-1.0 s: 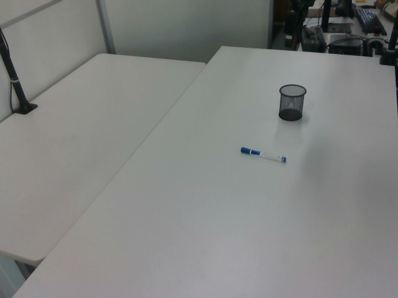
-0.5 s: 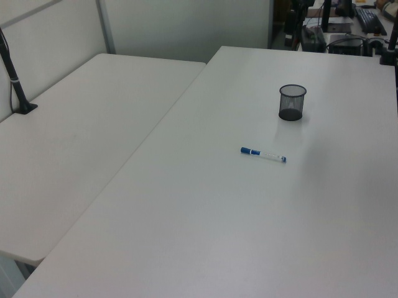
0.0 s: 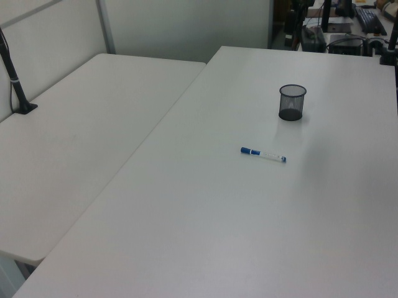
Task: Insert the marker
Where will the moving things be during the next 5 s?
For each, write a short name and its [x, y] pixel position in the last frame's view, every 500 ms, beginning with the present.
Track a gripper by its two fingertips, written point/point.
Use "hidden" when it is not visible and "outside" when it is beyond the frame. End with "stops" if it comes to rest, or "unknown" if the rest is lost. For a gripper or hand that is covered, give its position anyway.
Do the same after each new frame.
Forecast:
blue and white marker: [263, 155] [263, 155] [263, 155] [263, 155] [263, 155] [263, 155] [262, 153] [259, 128] [272, 72] [294, 57] [292, 58]
gripper: [297, 35]/[288, 46] [295, 38]/[292, 50] [285, 61]/[283, 73] [265, 105]/[258, 119] [257, 126]/[248, 141] [255, 142]/[246, 154] [247, 149]/[243, 154] [241, 123]/[239, 126] [260, 60]/[257, 61] [278, 48]/[276, 51] [276, 49]/[275, 51]

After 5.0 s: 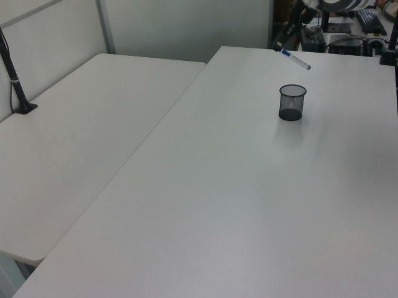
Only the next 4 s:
blue and white marker: [292, 58] [283, 73] [282, 81] [284, 85] [288, 96] [289, 99] stops
gripper: [276, 49]/[275, 51] [268, 63]/[267, 65] [267, 72]/[265, 74] [269, 76]/[268, 78] [271, 73]/[269, 78] [274, 58]/[268, 68] [288, 32]/[282, 37] [305, 25]/[298, 31] [302, 33]/[294, 45]

